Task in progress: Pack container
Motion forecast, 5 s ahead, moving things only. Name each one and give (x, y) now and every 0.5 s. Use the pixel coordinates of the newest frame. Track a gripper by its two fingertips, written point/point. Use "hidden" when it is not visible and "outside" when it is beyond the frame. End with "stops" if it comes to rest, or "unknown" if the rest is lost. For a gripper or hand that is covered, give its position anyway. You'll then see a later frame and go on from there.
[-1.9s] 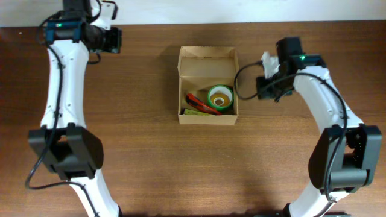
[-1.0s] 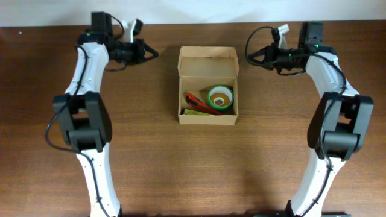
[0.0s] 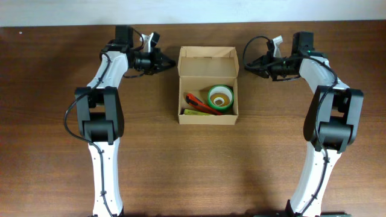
cardboard box with hinged lid: (208, 86) (208, 86) (208, 84) (207, 80) (206, 78) (206, 80) (207, 84) (207, 93) (207, 101) stops
robot's left gripper: (176, 63)/(176, 63) (178, 65)/(178, 65) (186, 64)/(186, 64) (187, 57)/(187, 57) (189, 45)/(189, 45) (188, 38)/(188, 38) (190, 37)/(190, 37) (191, 54)/(191, 54) (202, 71)/(202, 71) (195, 71)/(195, 71) (178, 91)/(178, 91)
robot's right gripper: (246, 67)/(246, 67) (240, 72)/(240, 72) (235, 69)/(235, 69) (230, 63)/(230, 63) (231, 51)/(231, 51) (232, 50)/(232, 50) (237, 51)/(237, 51) (236, 60)/(236, 60) (239, 68)/(239, 68) (244, 80)/(244, 80) (248, 98)/(248, 98)

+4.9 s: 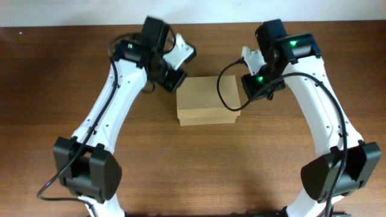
robot's left gripper: (181, 84)/(181, 84) (183, 95)/(183, 95) (183, 102)/(183, 102) (183, 107)/(183, 107) (179, 91)/(179, 91) (134, 46)/(138, 48) (83, 53)/(102, 55) (78, 52)/(111, 56) stops
robot's right gripper: (249, 97)/(249, 97) (246, 100)/(246, 100) (238, 101)/(238, 101) (236, 109)/(236, 109) (237, 91)/(237, 91) (286, 52)/(286, 52) (311, 59)/(314, 59) (296, 60)/(328, 60) (296, 60)/(328, 60) (299, 32)/(332, 32) (295, 35)/(335, 24)

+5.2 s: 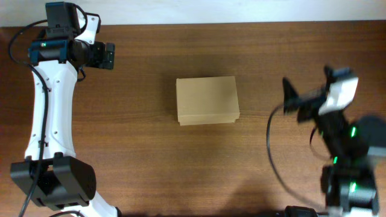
robot's left gripper: (79, 52)/(112, 56) (79, 52)/(112, 56) (79, 52)/(112, 56) (79, 52)/(112, 56) (79, 52)/(112, 56) (79, 52)/(112, 56) (76, 60)/(109, 64) (72, 63)/(113, 69) (106, 126)/(139, 134) (109, 131)/(141, 140) (105, 130)/(138, 137)
robot's right gripper: (284, 83)/(322, 72) (279, 133)/(320, 121) (272, 132)/(312, 119) (268, 130)/(304, 119) (261, 134)/(292, 124) (260, 136)/(290, 126) stops

